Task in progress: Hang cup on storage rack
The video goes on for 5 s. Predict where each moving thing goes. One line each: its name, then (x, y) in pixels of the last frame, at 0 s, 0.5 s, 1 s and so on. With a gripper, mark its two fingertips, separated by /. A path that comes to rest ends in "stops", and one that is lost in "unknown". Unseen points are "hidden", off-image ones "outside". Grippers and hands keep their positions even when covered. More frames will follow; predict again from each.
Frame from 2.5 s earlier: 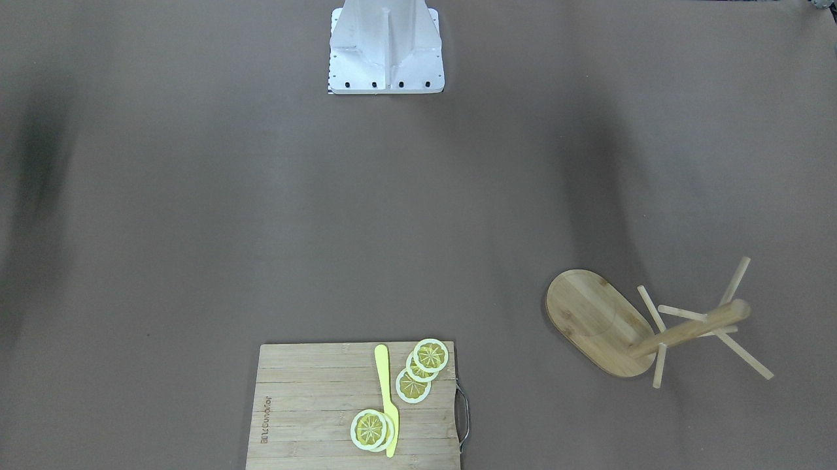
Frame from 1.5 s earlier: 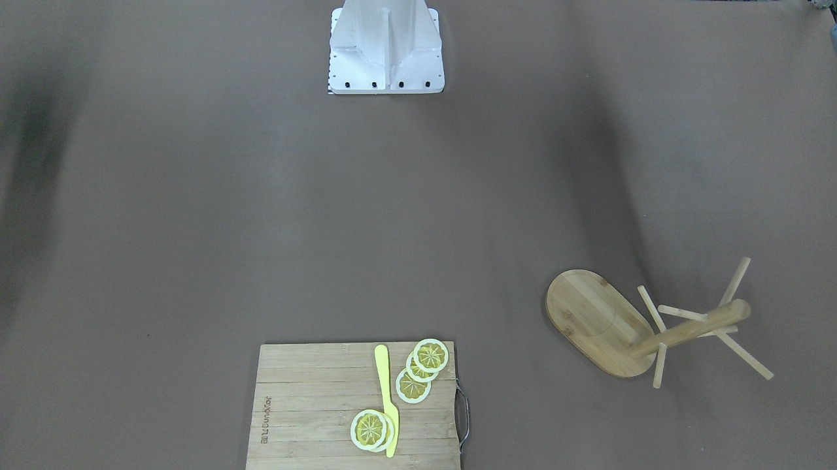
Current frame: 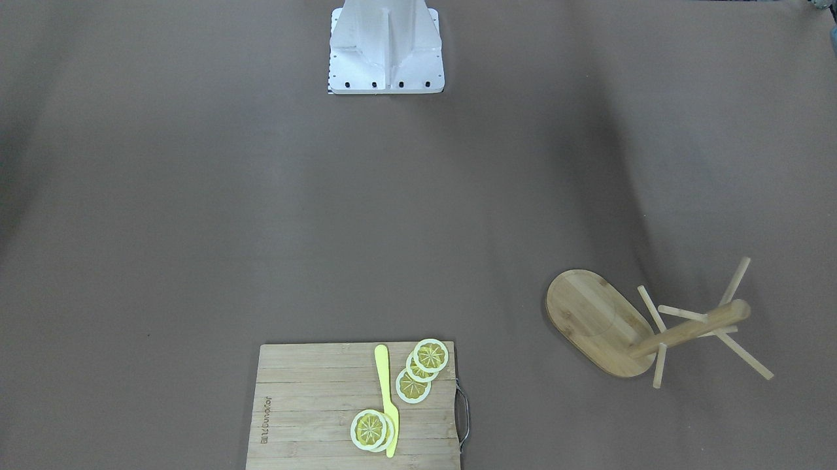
blue mug with yellow interior: hidden hidden hidden hidden hidden hidden hidden (318, 201) (346, 201) (380, 201) (402, 201)
robot's left gripper: outside outside outside outside outside outside outside outside outside/(801, 195) outside/(792, 195) (813, 203)/(769, 192)
robot's right gripper: outside outside outside outside outside outside (52, 270)/(49, 271) (267, 204)/(265, 203) (355, 164)/(353, 162) (379, 181)/(377, 180) (388, 185)/(369, 166)

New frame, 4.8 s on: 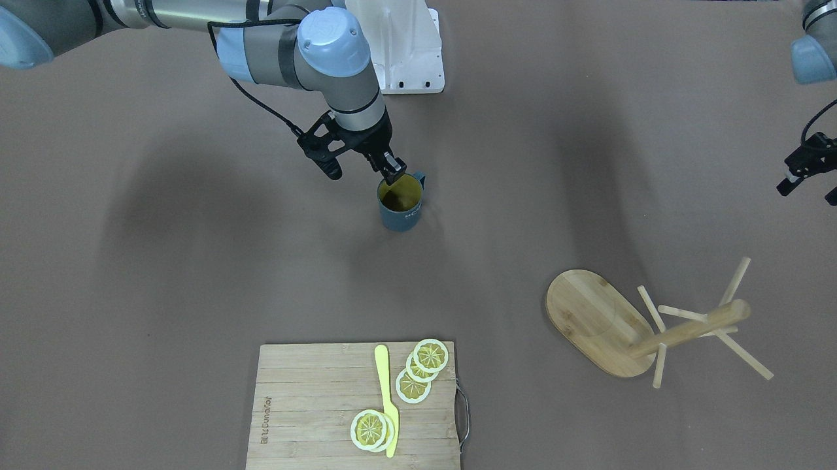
blue mug with yellow interior: (402, 201) (402, 201) (402, 201) (402, 201) (402, 201) (402, 201) (402, 201) (402, 201) (402, 201) (416, 210) (436, 223)
robot's left gripper: (829, 204)/(784, 195) (761, 194)/(721, 178) (649, 174)/(614, 147) (536, 173)/(501, 144) (480, 161)/(444, 139) (444, 169)/(411, 149) (450, 183)/(416, 164) (445, 197)/(411, 179) (432, 198)/(407, 185) (414, 193)/(406, 189) (429, 203)/(420, 197)
robot's right gripper: (389, 184)/(378, 173) (340, 200)/(310, 168) (243, 229)/(207, 202) (206, 254)/(161, 236) (191, 268)/(143, 251) (190, 270)/(142, 254) stops

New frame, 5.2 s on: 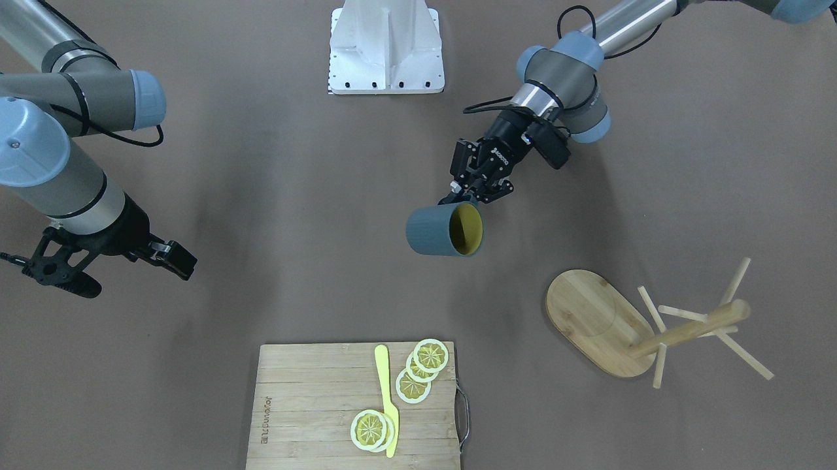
blue mug with yellow interior: (445, 228) (522, 268) (600, 307) (645, 326) (661, 327) (674, 340) stops
robot's left gripper: (453, 213)/(445, 207) (519, 239)/(520, 236) (608, 289)/(617, 290) (630, 290)/(642, 293) (656, 293)/(669, 296) (664, 291)/(702, 300) (682, 275)/(744, 288) (767, 230)/(822, 231) outside outside outside
robot's right gripper: (187, 275)/(139, 258) (183, 279)/(134, 262) (185, 280)/(136, 263) (190, 280)/(141, 263) (193, 278)/(144, 262) (197, 278)/(147, 262) (197, 277)/(148, 261) (188, 279)/(138, 262) (153, 286)/(102, 268) (38, 280)/outside outside

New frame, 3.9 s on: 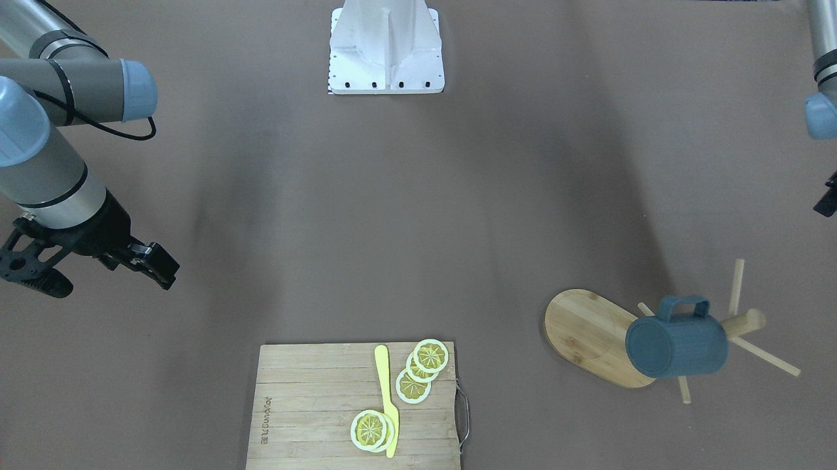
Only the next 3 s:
robot's left gripper: (820, 217)/outside outside outside outside outside outside outside
robot's right gripper: (168, 284)/(118, 266) (78, 284)/(20, 269) outside outside outside outside outside

